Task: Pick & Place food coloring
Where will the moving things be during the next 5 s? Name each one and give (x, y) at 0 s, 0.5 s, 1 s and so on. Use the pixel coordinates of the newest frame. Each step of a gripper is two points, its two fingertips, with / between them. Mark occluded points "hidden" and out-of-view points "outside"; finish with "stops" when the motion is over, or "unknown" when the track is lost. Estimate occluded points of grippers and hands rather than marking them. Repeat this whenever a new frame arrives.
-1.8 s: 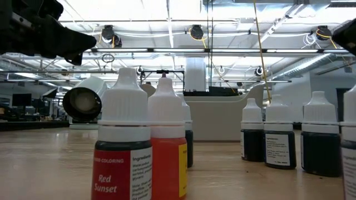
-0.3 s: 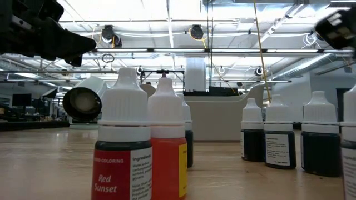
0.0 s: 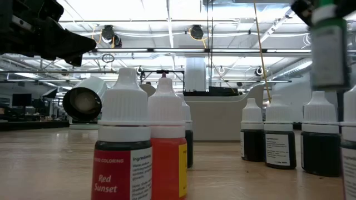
green-capped food coloring bottle: (328, 41) (251, 22) (188, 35) (171, 59) (160, 81) (158, 93) (157, 94) (159, 94) stops
robot's right gripper: (316, 27)/(303, 33) (251, 7)/(244, 12) (192, 21)/(190, 22) (169, 57)/(169, 57) (167, 74)/(167, 74) (164, 89)/(165, 87) (162, 91)/(163, 89) (163, 92)/(164, 91) (160, 90)/(161, 88) (158, 53)/(160, 54) outside

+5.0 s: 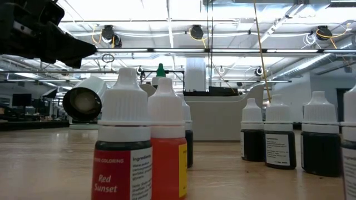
robot's right gripper: outside (260, 16)/(258, 17) outside outside outside/(332, 43) outside/(335, 68) outside/(350, 62) outside outside outside outside

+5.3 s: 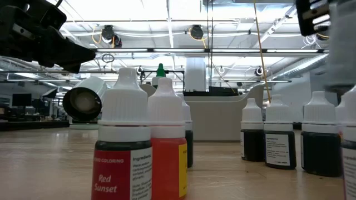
black-capped food coloring bottle: (344, 38) (246, 7) (224, 33) (202, 60) (188, 81) (185, 94) (184, 100) stops
robot's right gripper: outside/(322, 10) outside (191, 24)/(192, 28) (187, 49)/(189, 51) (190, 60)/(193, 62) (186, 77)/(189, 78) (185, 83)/(188, 84) (181, 73)/(187, 74) outside outside outside/(298, 2)

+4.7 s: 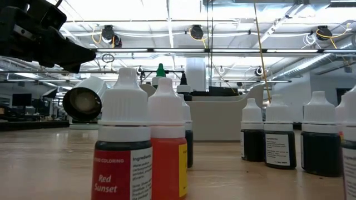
blue-capped food coloring bottle: hidden hidden hidden hidden hidden hidden hidden (274, 0) (192, 26) (196, 52) (192, 73)
robot's right gripper: outside (332, 3)/(305, 15) outside/(333, 9) outside outside outside outside outside (190, 13)/(189, 15) (195, 38)/(194, 41) (190, 60)/(191, 61)

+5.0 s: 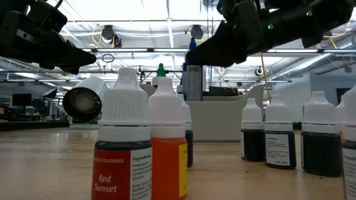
blue-capped food coloring bottle: (192, 73) (186, 91) (185, 96) (184, 101) stops
robot's left gripper: (97, 58)/(95, 56) (97, 58)/(96, 56) (97, 57)/(96, 56) (97, 58)/(96, 56) (97, 59)/(95, 58) (97, 59)/(95, 58) (98, 58)/(96, 57) (97, 62)/(95, 61) (105, 71)/(104, 71) (150, 13)/(149, 12) (61, 18)/(56, 9)
robot's right gripper: (190, 60)/(191, 61) (185, 79)/(186, 79) (185, 88)/(186, 88) (180, 76)/(182, 78) (212, 8)/(207, 15) (259, 18)/(259, 18) (267, 31)/(267, 31) (275, 32)/(275, 32) (278, 30)/(278, 30) stops

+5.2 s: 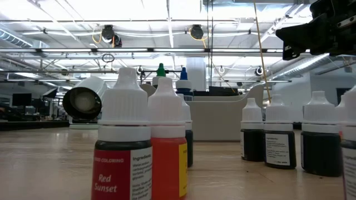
small orange food coloring bottle: hidden hidden hidden hidden hidden hidden hidden hidden hidden (193, 20) (213, 64)
robot's left gripper: outside outside outside outside outside outside outside outside outside (203, 36)/(204, 31) (226, 64)/(228, 62)

